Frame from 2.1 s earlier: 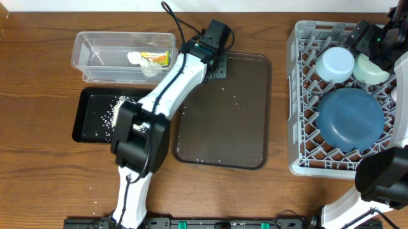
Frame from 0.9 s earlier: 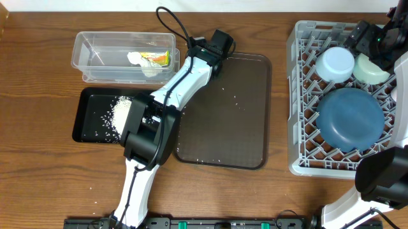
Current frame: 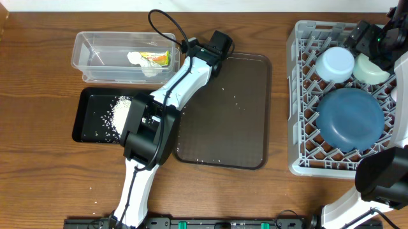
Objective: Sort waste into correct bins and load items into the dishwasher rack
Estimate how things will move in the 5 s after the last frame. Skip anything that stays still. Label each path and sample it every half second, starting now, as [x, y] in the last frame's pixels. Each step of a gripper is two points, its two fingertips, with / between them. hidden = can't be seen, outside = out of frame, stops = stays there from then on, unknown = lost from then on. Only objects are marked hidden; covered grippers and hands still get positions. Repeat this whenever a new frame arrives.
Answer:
left gripper: [203, 69]/[212, 74] [202, 66]/[210, 70] [200, 62]/[208, 66] [170, 58]/[182, 62] [139, 55]/[157, 57] [115, 55]/[138, 57] [99, 61]/[131, 62] [102, 104]/[136, 111] [105, 133]/[138, 144] [108, 135]/[142, 145] [113, 133]/[151, 133]

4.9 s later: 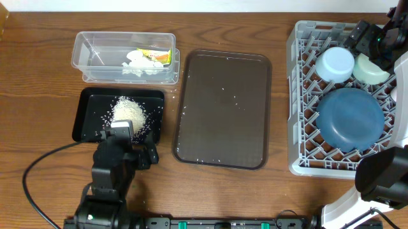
left gripper: [112, 134]/[151, 133] [116, 131]/[153, 134] [118, 128]/[152, 131] [113, 130]/[149, 130] [107, 132]/[143, 131] stops
right gripper: [353, 50]/[384, 70] [353, 50]/[384, 70] [353, 50]/[384, 70] [353, 50]/[384, 70] [353, 50]/[384, 70] [353, 50]/[384, 70] [353, 50]/[384, 70] [353, 50]/[384, 70] [360, 76]/[392, 96] [355, 92]/[389, 107] [311, 88]/[352, 77]

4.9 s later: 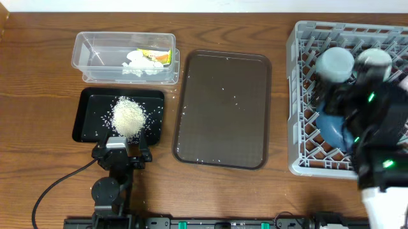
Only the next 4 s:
right gripper: [317, 80]/[358, 69] [289, 120]/[328, 111] [289, 131]/[328, 121] [291, 132]/[330, 125] stops

